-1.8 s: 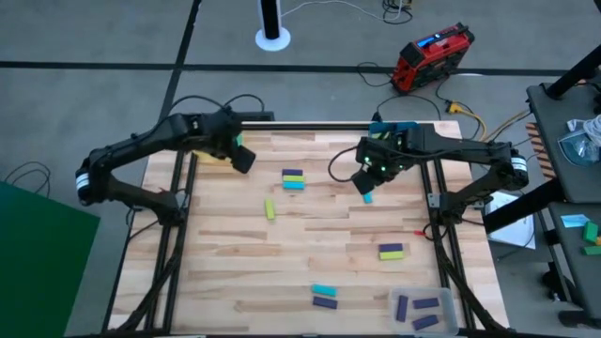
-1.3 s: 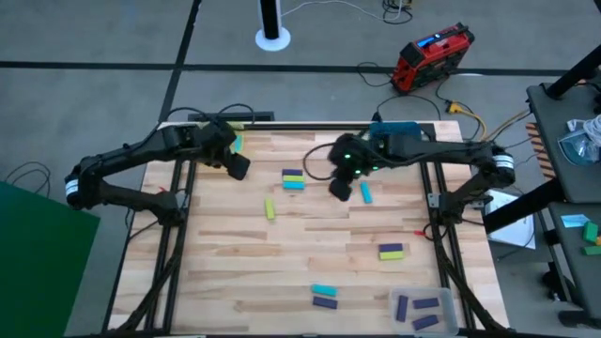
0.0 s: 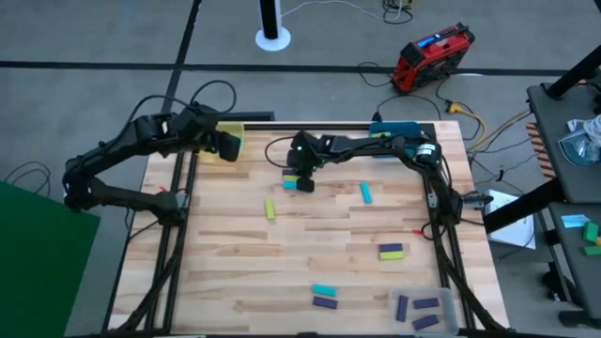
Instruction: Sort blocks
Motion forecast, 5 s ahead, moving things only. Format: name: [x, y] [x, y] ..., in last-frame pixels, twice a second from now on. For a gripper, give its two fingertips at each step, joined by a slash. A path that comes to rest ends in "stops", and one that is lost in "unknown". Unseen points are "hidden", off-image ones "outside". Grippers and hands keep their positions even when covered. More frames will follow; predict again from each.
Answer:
purple block: [292, 173] [292, 172] [292, 171] [293, 161] [327, 188] [383, 239] [427, 281] hidden hidden [431, 315] [431, 315]
left gripper: [212, 155]/[220, 139] [214, 156]/[222, 141] [214, 156]/[222, 141] [215, 155]/[223, 140] [215, 154]/[223, 139] [214, 151]/[222, 137] [213, 149]/[222, 135] [215, 149]/[224, 135] [220, 150]/[231, 136] [225, 153]/[236, 138] [227, 156]/[238, 141]
right gripper: [295, 166]/[294, 178] [295, 168]/[293, 176] [295, 167]/[293, 175] [297, 157]/[296, 165] [331, 184]/[331, 191] [387, 234]/[388, 243] [432, 280]/[435, 289] [433, 300]/[436, 308] [430, 305]/[433, 315] [412, 280]/[417, 293] [373, 219]/[380, 231]

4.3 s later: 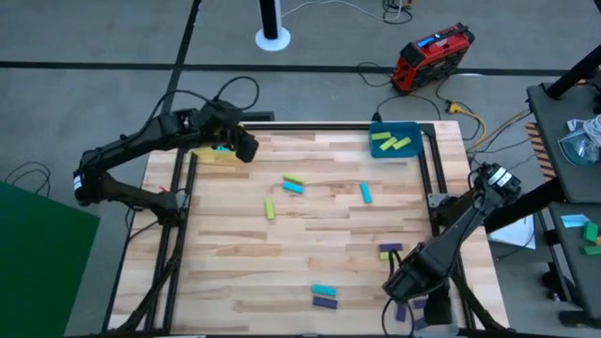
cyan block: [366, 192] hidden hidden [366, 192] [366, 192] [366, 192] [354, 194] [338, 197] [321, 201] [315, 203] [315, 204]
left gripper: [224, 151]/[236, 137] [227, 155]/[237, 140] [226, 162]/[237, 146] [221, 169]/[231, 153] [223, 168]/[233, 152] [227, 166]/[238, 151] [263, 182]/[269, 166] [296, 196]/[300, 180] [311, 205]/[317, 189] [314, 209]/[320, 196] [314, 208]/[318, 198]
right gripper: [428, 304]/[432, 317] [389, 244]/[395, 256] [357, 185]/[367, 196] [361, 173]/[376, 178] [361, 188]/[376, 188] [362, 192]/[372, 191] [357, 201]/[363, 196] [346, 209]/[350, 202] [331, 212]/[334, 204] [326, 213]/[329, 205] [326, 214]/[329, 207]

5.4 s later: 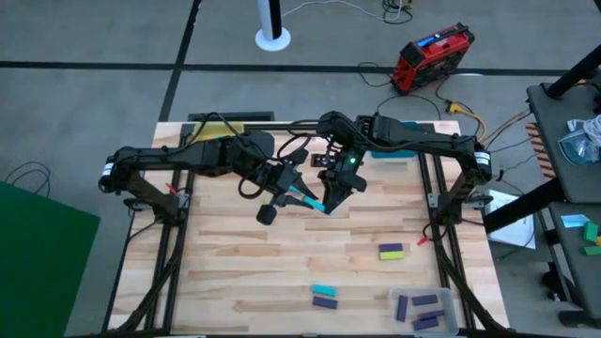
cyan block: [315, 204] [306, 197] [277, 170] hidden hidden hidden hidden hidden hidden hidden [208, 141]
left gripper: [314, 208]/[318, 199] [303, 200]/[307, 192] [259, 165]/[263, 159] [214, 137]/[220, 133] [207, 138]/[214, 137] [206, 138]/[214, 138] [205, 138]/[214, 140] [205, 138]/[214, 141] [216, 152]/[226, 148] [228, 166]/[239, 155] [234, 180]/[250, 167]
right gripper: [326, 214]/[329, 207] [325, 207]/[329, 200] [336, 177]/[344, 173] [357, 153]/[369, 158] [356, 152]/[368, 157] [356, 152]/[368, 157] [356, 152]/[368, 157] [356, 152]/[368, 157] [356, 163]/[369, 169] [357, 175]/[370, 182] [362, 209]/[377, 215]

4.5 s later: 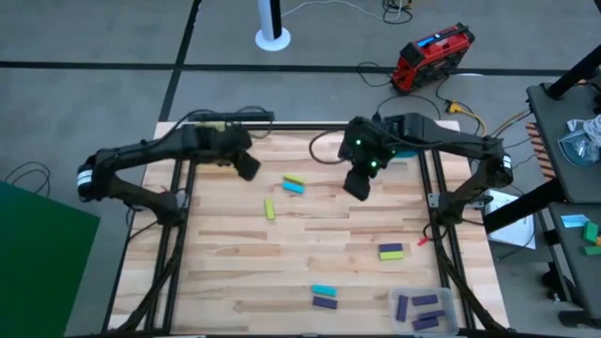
left gripper: [228, 166]/[239, 155] [234, 180]/[250, 167] [242, 197]/[257, 189] [243, 205]/[257, 194] [247, 206]/[263, 198] [253, 207]/[271, 203] [259, 209]/[276, 206] [262, 210]/[277, 208] [265, 210]/[275, 209] stops
right gripper: [357, 175]/[370, 182] [362, 209]/[377, 215] [372, 237]/[379, 248] [371, 240]/[378, 253] [367, 226]/[375, 228] [364, 207]/[370, 196] [361, 201]/[368, 190] [362, 194]/[368, 183] stops

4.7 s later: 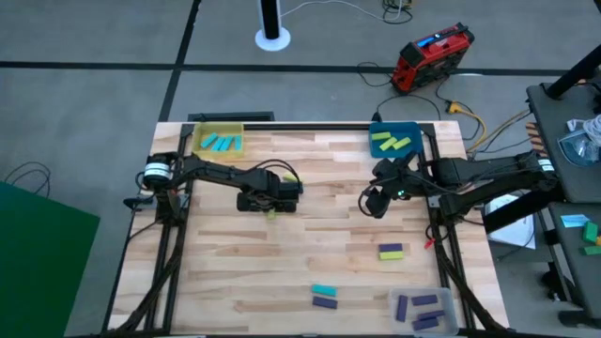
lime green block: [270, 208] hidden hidden hidden [295, 199] [300, 202] hidden [384, 125] [393, 125] [399, 133] hidden
left gripper: [267, 209]/[275, 208] [269, 208]/[277, 206] [271, 206]/[278, 203] [279, 204]/[285, 198] [292, 205]/[297, 196] [298, 207]/[302, 199] [297, 204]/[300, 195] [290, 203]/[295, 189] stops
right gripper: [365, 192]/[370, 180] [364, 194]/[369, 184] [362, 197]/[367, 187] [348, 197]/[355, 189] [319, 197]/[327, 194] [302, 200]/[309, 206] [310, 193]/[316, 199] [361, 145]/[368, 148] [388, 123]/[396, 125] [389, 123]/[400, 126] [382, 142]/[393, 149]

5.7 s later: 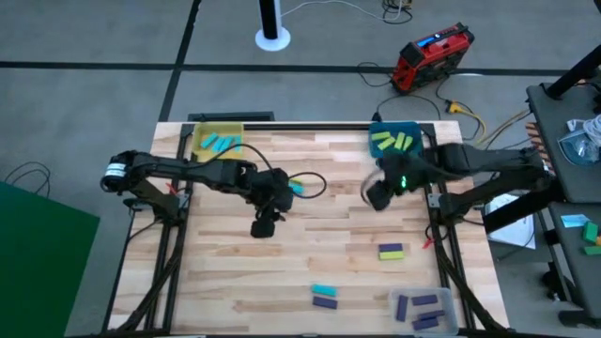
purple block: [325, 302] [325, 302] [325, 302] [325, 303] [326, 303] [326, 306] [326, 307] [321, 297] [316, 258] [311, 232] [313, 228]
left gripper: [285, 221]/[290, 206] [288, 246]/[293, 231] [297, 281]/[303, 269] [306, 301]/[313, 289] [313, 307]/[319, 294] [318, 311]/[323, 300] [318, 310]/[322, 301] [315, 301]/[318, 292] [310, 262]/[310, 254] [306, 237]/[306, 227] [307, 233]/[309, 223]
right gripper: [380, 186]/[391, 196] [380, 226]/[388, 238] [378, 238]/[383, 251] [377, 235]/[381, 250] [377, 230]/[381, 248] [377, 227]/[380, 247] [377, 226]/[379, 246] [373, 234]/[375, 247] [350, 250]/[358, 243] [332, 231]/[338, 222] [318, 235]/[325, 225]

